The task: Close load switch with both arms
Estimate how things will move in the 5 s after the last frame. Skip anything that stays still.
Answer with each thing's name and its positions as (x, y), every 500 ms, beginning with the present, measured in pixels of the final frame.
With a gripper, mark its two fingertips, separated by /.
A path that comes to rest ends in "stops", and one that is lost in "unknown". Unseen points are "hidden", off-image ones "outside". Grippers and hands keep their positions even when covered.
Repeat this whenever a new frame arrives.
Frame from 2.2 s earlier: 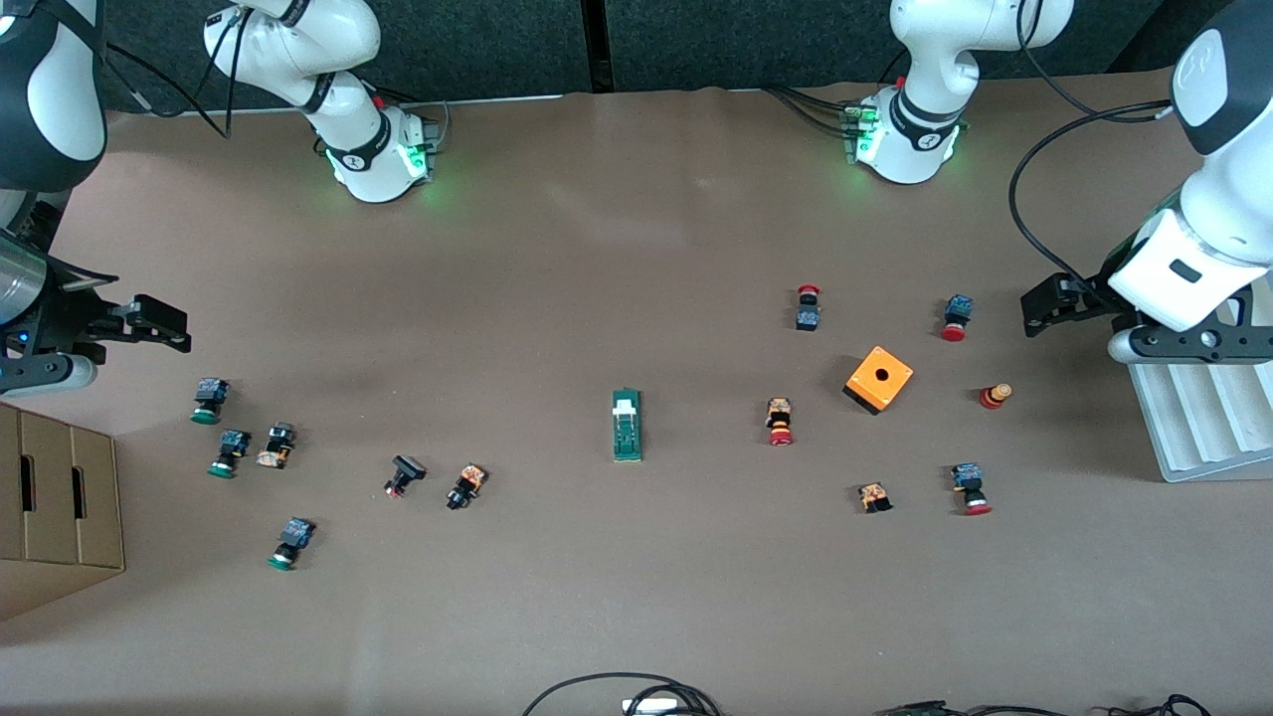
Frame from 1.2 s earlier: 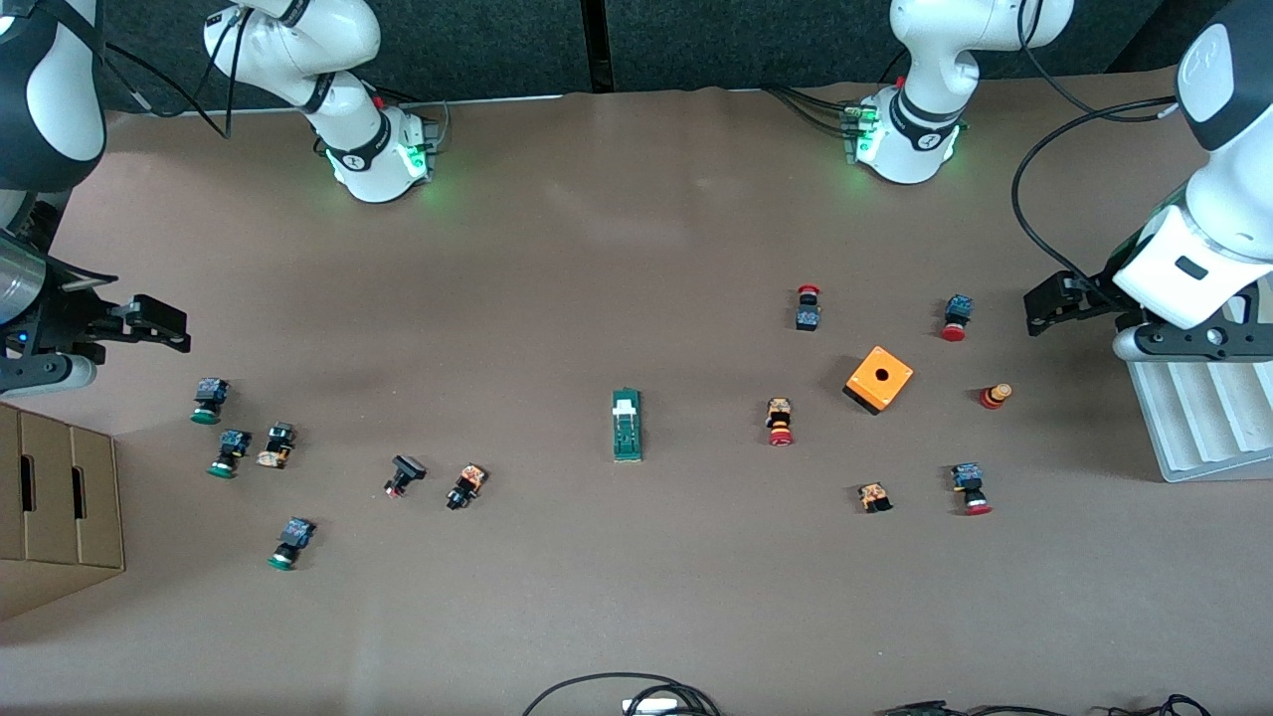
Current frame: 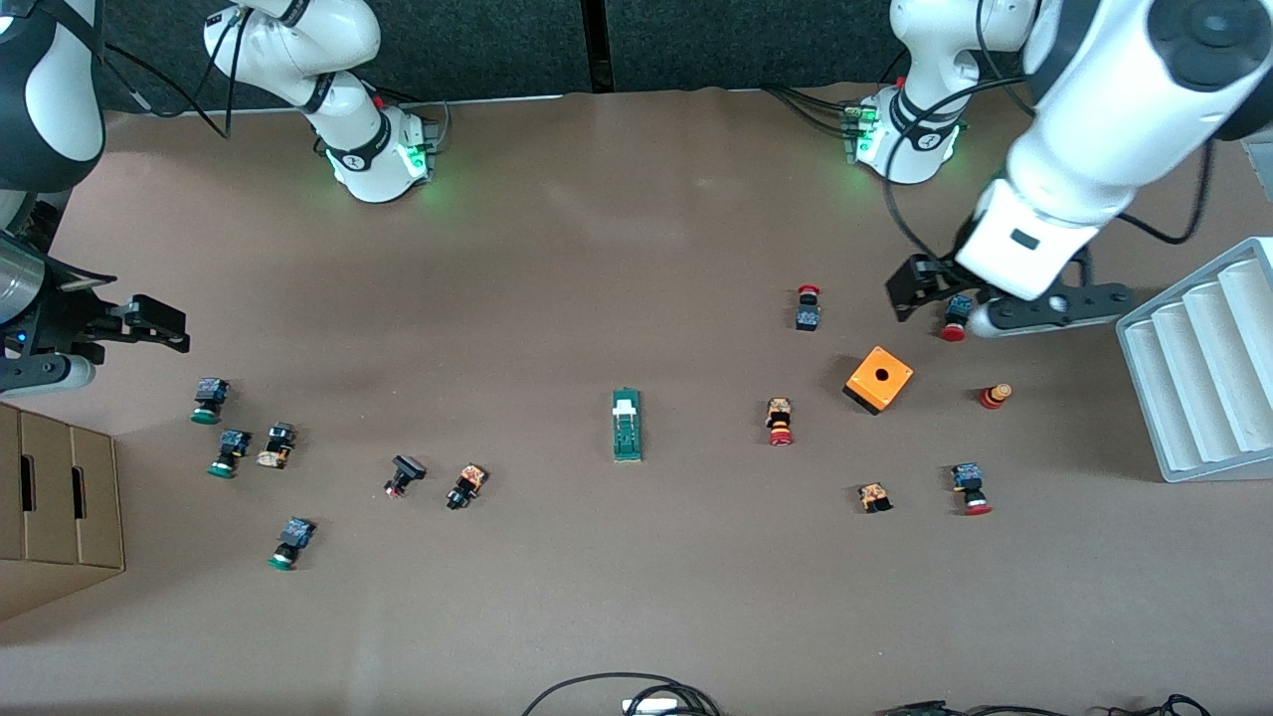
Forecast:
robot's left gripper: (897, 317)/(973, 306) (810, 344)/(881, 329) (684, 341)/(753, 327) (616, 368)/(679, 356) (592, 388)/(649, 379) (587, 403)/(640, 398) (593, 407)/(644, 403) (598, 407)/(648, 404) stops
robot's right gripper: (106, 357)/(184, 346) (106, 357)/(184, 346) (105, 357)/(183, 346) (104, 357)/(182, 346) (99, 356)/(177, 347) (108, 361)/(184, 352) (130, 368)/(205, 358) (187, 384)/(254, 380) (315, 401)/(372, 416) (467, 405)/(508, 444) (575, 410)/(593, 462)

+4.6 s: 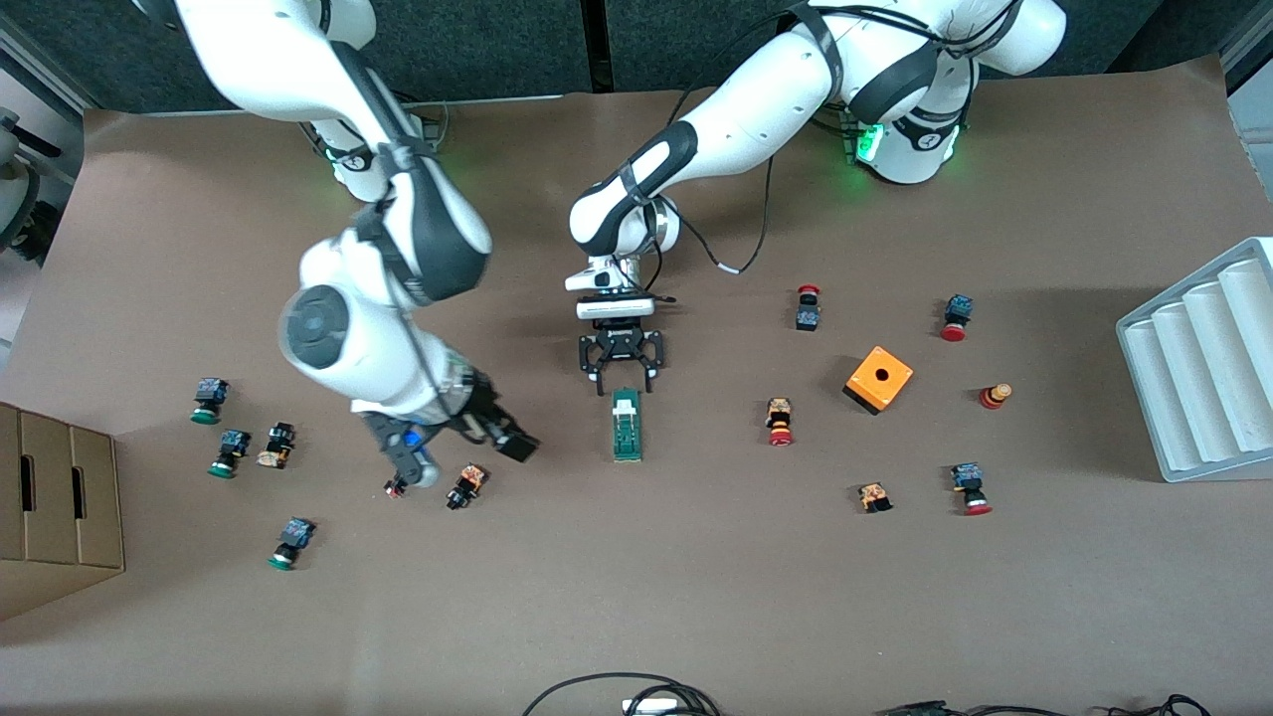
robot's right gripper: (496, 404)/(531, 447) (585, 412)/(601, 464) (610, 407)/(620, 453) (614, 398)/(623, 437) (619, 397)/(627, 433) (621, 394)/(629, 429) (622, 402)/(629, 434) (622, 404)/(629, 432) (622, 412)/(626, 437) (621, 420)/(624, 440) (622, 423)/(624, 437)

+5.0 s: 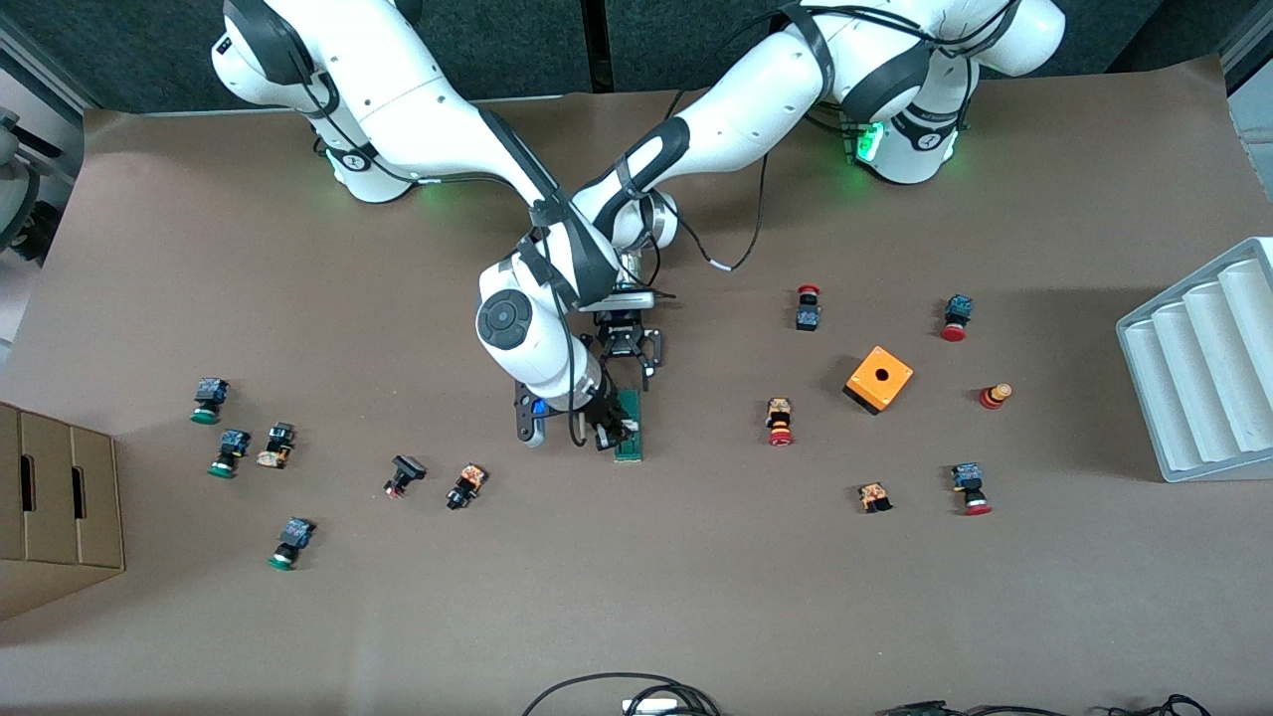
white load switch lever: (625, 424) (626, 430) (627, 436) (627, 443) (627, 449) stops
robot's right gripper: (622, 423)/(624, 437) (622, 429)/(623, 441) (619, 433)/(621, 452) (621, 443)/(623, 459) (622, 447)/(624, 462) (622, 452)/(624, 467) (622, 452)/(624, 468) (606, 441)/(611, 484) (520, 415)/(547, 467) (378, 367)/(428, 401) (154, 314)/(218, 320)

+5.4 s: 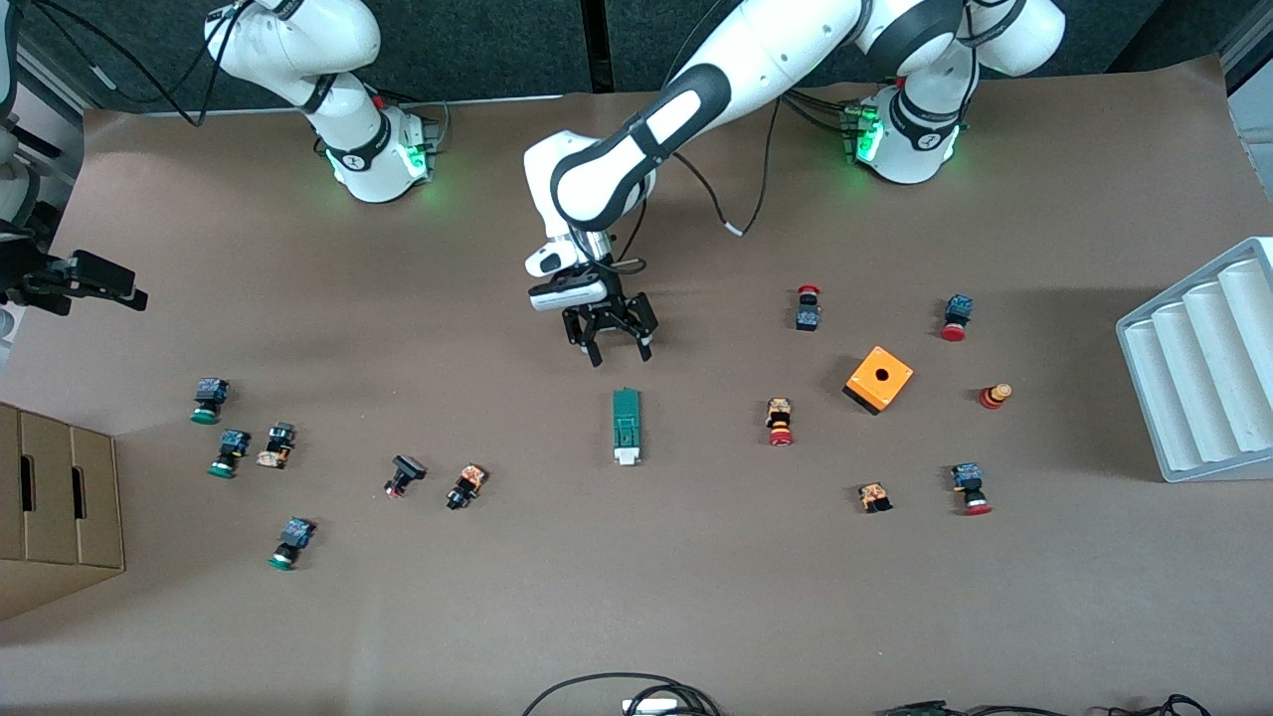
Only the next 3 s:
robot's left gripper: (600, 367)/(645, 361) (611, 353)/(658, 355) (653, 360)/(708, 373) (731, 373)/(801, 393) (800, 351)/(879, 366) (900, 359)/(982, 363) (964, 369)/(1047, 371)
robot's right gripper: (72, 309)/(142, 305) (60, 316)/(133, 312) (46, 318)/(121, 314) (46, 326)/(121, 322) stops

